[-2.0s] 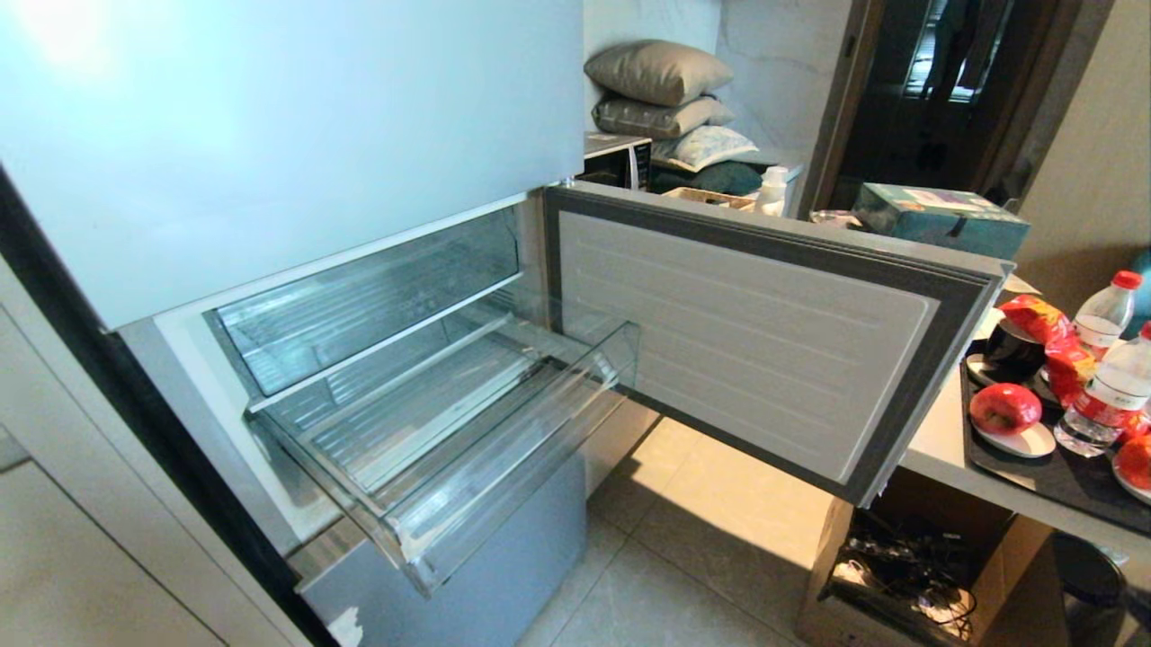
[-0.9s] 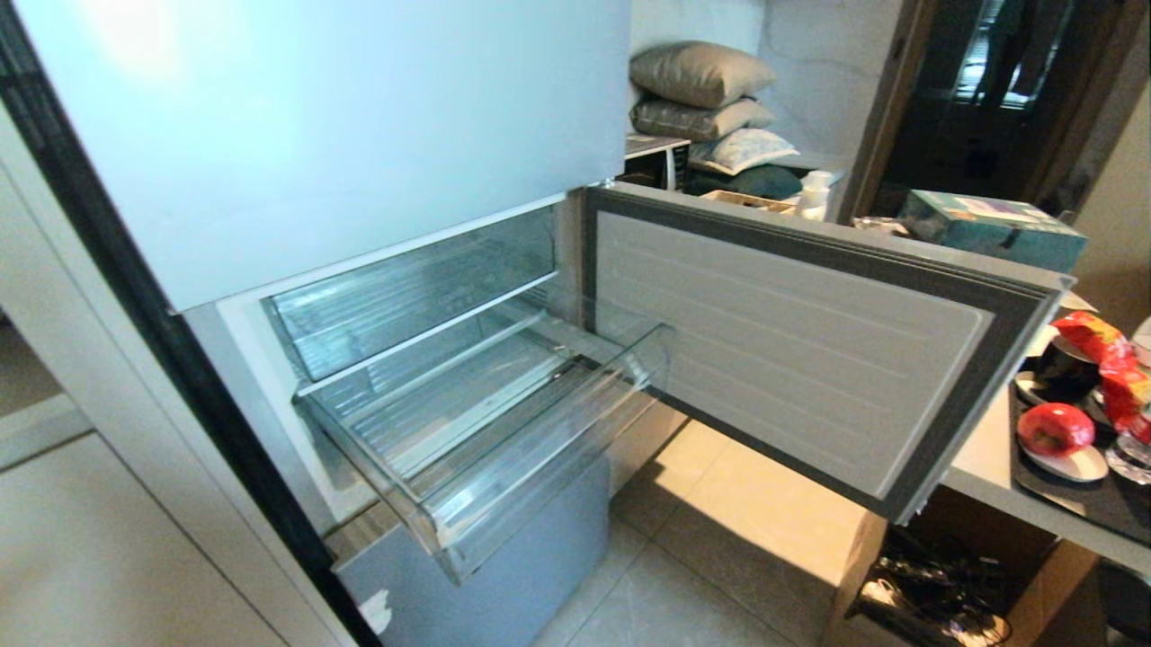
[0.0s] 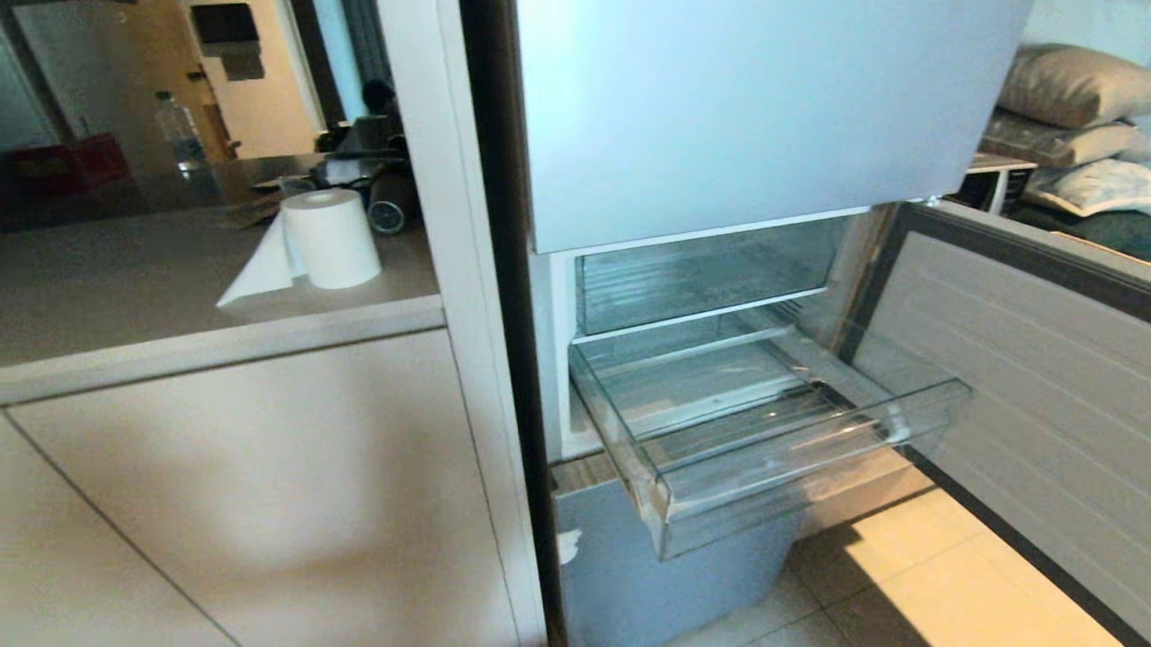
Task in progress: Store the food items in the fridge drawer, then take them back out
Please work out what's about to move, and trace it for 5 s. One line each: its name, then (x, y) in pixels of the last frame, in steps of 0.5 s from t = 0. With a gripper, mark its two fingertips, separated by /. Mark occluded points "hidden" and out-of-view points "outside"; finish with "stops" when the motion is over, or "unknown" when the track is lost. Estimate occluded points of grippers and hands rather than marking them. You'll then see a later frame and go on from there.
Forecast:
clear plastic fridge drawer: (746, 424) (880, 458) (885, 462) (885, 462) (851, 412) (821, 375) (820, 374) (820, 374) (819, 374) (794, 373) (683, 370)
silver fridge door: (1034, 413) (1076, 399) (1077, 403) (1077, 403) (1077, 403) (1077, 403) (1077, 403) (1077, 403) (1076, 402) (1060, 397) (991, 381)
robot's right gripper: outside outside (1074, 644)/(1076, 643) (897, 544)/(899, 544) (780, 406)/(782, 406) (809, 432)/(811, 433) (952, 535)/(954, 535) outside outside outside outside

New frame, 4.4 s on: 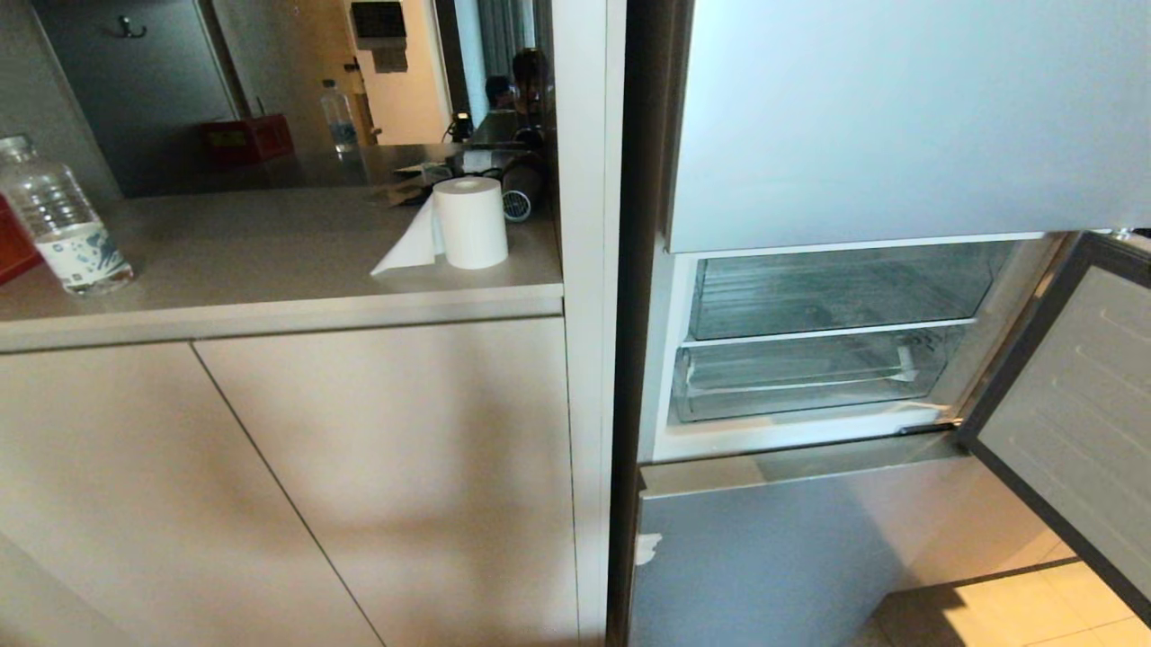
clear plastic fridge drawer: (817, 374) (705, 371) (593, 368) (489, 365) (489, 365) (489, 365) (494, 354) (500, 338) stops
silver fridge door: (1074, 401) (1004, 384) (935, 368) (870, 352) (870, 352) (870, 352) (861, 342) (847, 326) (840, 318) stops

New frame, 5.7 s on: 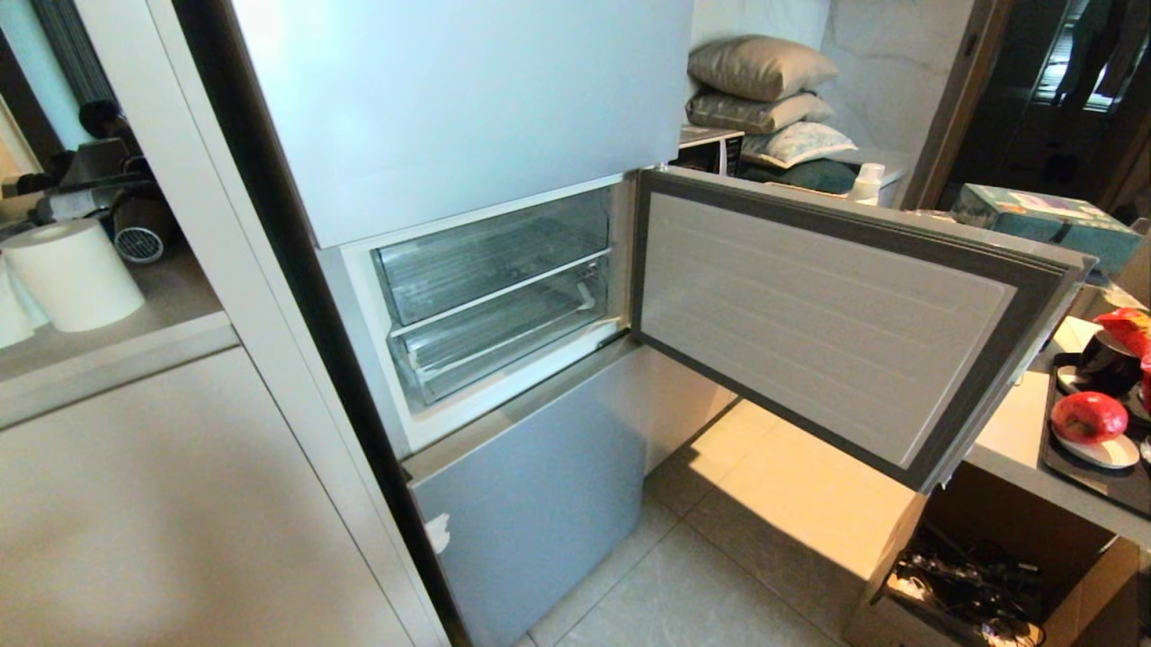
silver fridge door: (840, 318) (840, 318) (838, 322) (828, 329) (819, 337) (812, 341) (804, 345) (713, 364) (529, 334) (502, 316) (502, 316)
robot's right gripper: (1134, 281)/(1134, 283) (1060, 286)/(1059, 288) (1029, 305)/(1029, 307) (1060, 303)/(1059, 305) outside (1100, 293)/(1100, 294) (905, 316)/(906, 317) (716, 296)/(717, 297) (511, 251)/(513, 252) (492, 303)/(493, 303) (586, 328)/(588, 329)

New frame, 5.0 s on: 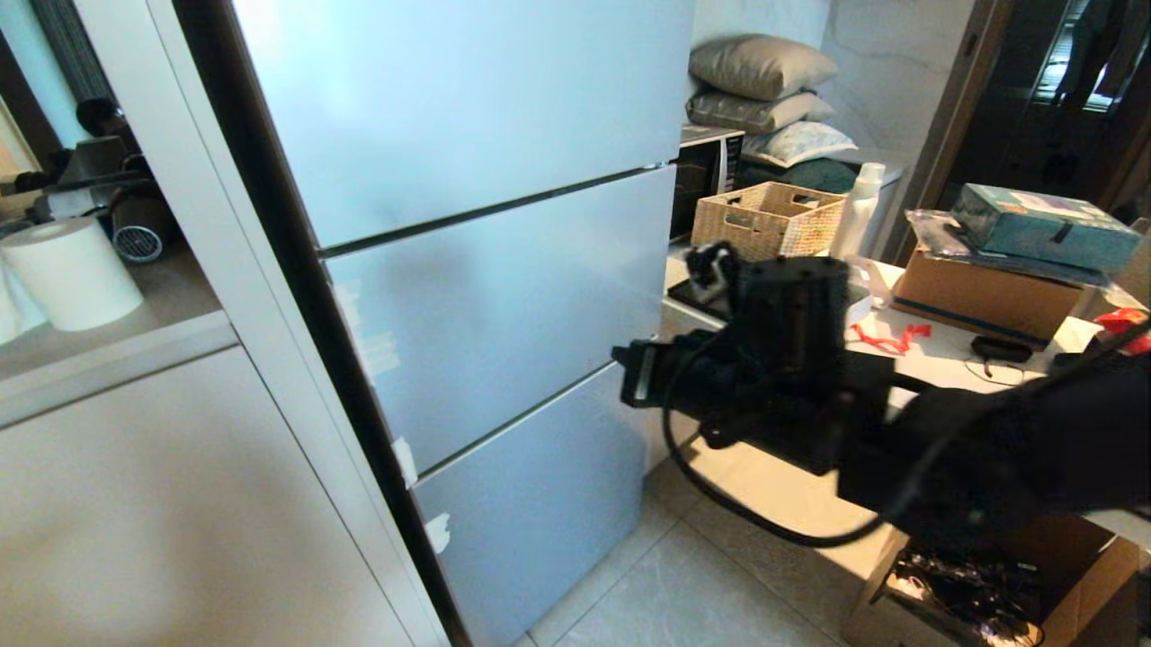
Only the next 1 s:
robot's right gripper: (586, 328)/(588, 329) (996, 430)/(998, 429) outside

